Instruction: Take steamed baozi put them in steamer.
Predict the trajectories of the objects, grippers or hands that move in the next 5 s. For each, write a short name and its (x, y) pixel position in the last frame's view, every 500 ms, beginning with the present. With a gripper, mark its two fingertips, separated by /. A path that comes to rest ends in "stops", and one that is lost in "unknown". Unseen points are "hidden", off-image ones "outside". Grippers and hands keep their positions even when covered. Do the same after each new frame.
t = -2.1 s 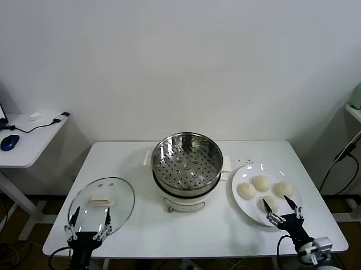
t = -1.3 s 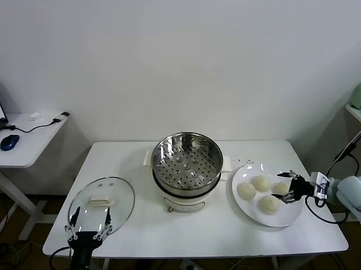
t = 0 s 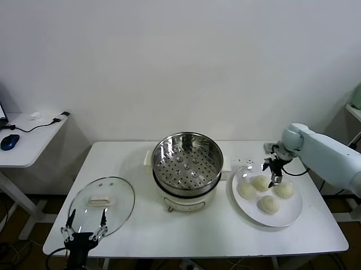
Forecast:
white baozi: (262, 183) (262, 183) (261, 183) (259, 170) (257, 158) (243, 149) (213, 147) (189, 147) (189, 151) stops
robot's left gripper: (74, 209)/(103, 209) (74, 209)/(103, 209) (73, 210)/(102, 210) (73, 211)/(102, 211) (74, 212)/(103, 212) (75, 212)/(104, 213) (76, 214)/(105, 214) (74, 215)/(103, 216) (74, 216)/(103, 216) (74, 216)/(103, 216) (72, 214)/(101, 214)
robot's right gripper: (266, 172)/(271, 189) (264, 176)/(269, 193) (263, 177)/(267, 191) (263, 178)/(267, 189) (262, 165)/(266, 176) (238, 129)/(249, 137) (195, 131)/(208, 133) (185, 148)/(198, 148) (183, 153)/(199, 153) (187, 142)/(207, 143) (224, 127)/(239, 143)

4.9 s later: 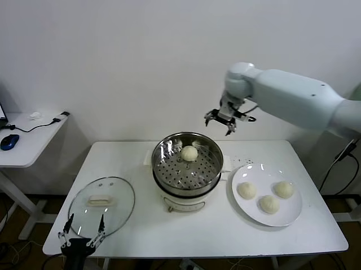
white baozi: (246, 191) (246, 191) (246, 191) (246, 191) (246, 191) (246, 178) (239, 152) (201, 134) (174, 148) (171, 164) (171, 165)
robot's right gripper: (214, 127)/(232, 139) (252, 151)/(260, 170) (255, 176)/(262, 195) (248, 183)/(253, 200) (247, 185)/(251, 199) (249, 182)/(252, 194) (242, 143)/(244, 155) (196, 126)/(198, 138) (175, 148)/(176, 160) (174, 160)/(175, 173) (175, 154)/(177, 172)

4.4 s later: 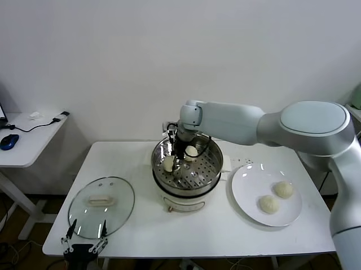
white baozi: (269, 204) (269, 204) (269, 204) (269, 204) (269, 204) (269, 204) (269, 203) (268, 201) (253, 156) (210, 144) (196, 167)
robot's left gripper: (75, 219)/(104, 220) (76, 219)/(104, 220) (78, 216)/(106, 217) (78, 217)/(107, 218) (79, 219)/(108, 220) (80, 221)/(108, 223) (81, 222)/(109, 223) (82, 222)/(110, 224) (82, 222)/(110, 224) (80, 224)/(108, 226) (80, 228)/(107, 229)
robot's right gripper: (174, 159)/(175, 171) (173, 157)/(175, 174) (201, 140)/(205, 158) (247, 158)/(253, 178) (269, 186)/(275, 207) (271, 194)/(276, 214) (267, 198)/(271, 213) (267, 195)/(271, 207) (248, 152)/(259, 161) (204, 145)/(218, 147) (187, 173)/(200, 172)

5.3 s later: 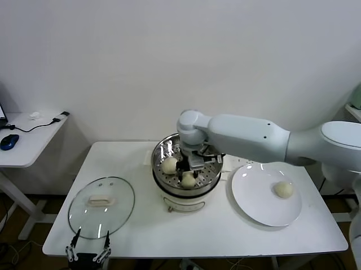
white baozi: (284, 190) (284, 190) (284, 190) (284, 190) (284, 190) (284, 190) (283, 190) (280, 182) (256, 172) (226, 161) (203, 153)
robot's left gripper: (79, 229)/(107, 230) (79, 230)/(107, 232) (79, 229)/(107, 231) (81, 224)/(110, 226) (82, 223)/(110, 225) (82, 224)/(110, 226) (83, 225)/(111, 227) (83, 225)/(111, 227) (90, 224)/(117, 226) (99, 222)/(125, 225) (98, 221)/(125, 223)
robot's right gripper: (183, 182)/(197, 180) (179, 182)/(200, 180) (191, 149)/(213, 154) (239, 137)/(249, 155) (277, 167)/(283, 186) (284, 180)/(290, 198) (285, 184)/(289, 198) (284, 183)/(287, 193) (257, 144)/(258, 155) (217, 132)/(218, 143) (206, 151)/(208, 162)

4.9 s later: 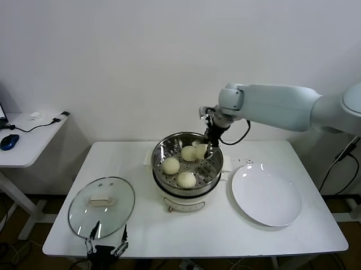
white baozi: (203, 152) (203, 158) (203, 164) stops
robot's left gripper: (98, 221)/(125, 224) (99, 220)/(125, 223) (99, 219)/(125, 222) (97, 217)/(124, 221) (92, 213)/(119, 217) (87, 208)/(115, 212) (82, 199)/(103, 211) (95, 194)/(101, 208) (93, 189)/(98, 201) (95, 181)/(99, 192) (96, 185)/(98, 189)
robot's right gripper: (207, 148)/(208, 158) (205, 159)/(207, 170) (204, 156)/(207, 173) (208, 140)/(210, 158) (217, 126)/(211, 145) (235, 125)/(221, 139) (264, 143)/(246, 151) (278, 161)/(259, 167) (283, 171)/(263, 176) (285, 177)/(265, 182) (286, 179)/(266, 184)

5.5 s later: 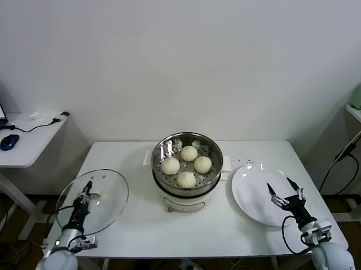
glass lid with white handle: (92, 202) (87, 178) (117, 157) (157, 155) (185, 159) (189, 160) stops
robot's left gripper: (90, 182)/(91, 184) (81, 159)/(82, 160) (106, 133)/(107, 134) (148, 131)/(149, 133) (179, 136)/(179, 138) (187, 137)/(187, 139) (184, 138)/(184, 139) (182, 139)/(182, 141) (182, 137)/(183, 147) (174, 138)/(178, 155) (129, 148)/(146, 163)
robot's right gripper: (290, 179)/(269, 184) (290, 176)/(270, 181) (286, 172)/(266, 176) (290, 172)/(270, 176) (296, 174)/(275, 177) (297, 175)/(276, 178) (297, 176)/(276, 179) (297, 176)/(276, 180) (298, 177)/(277, 181) (300, 178)/(279, 181) (297, 177)/(275, 180)

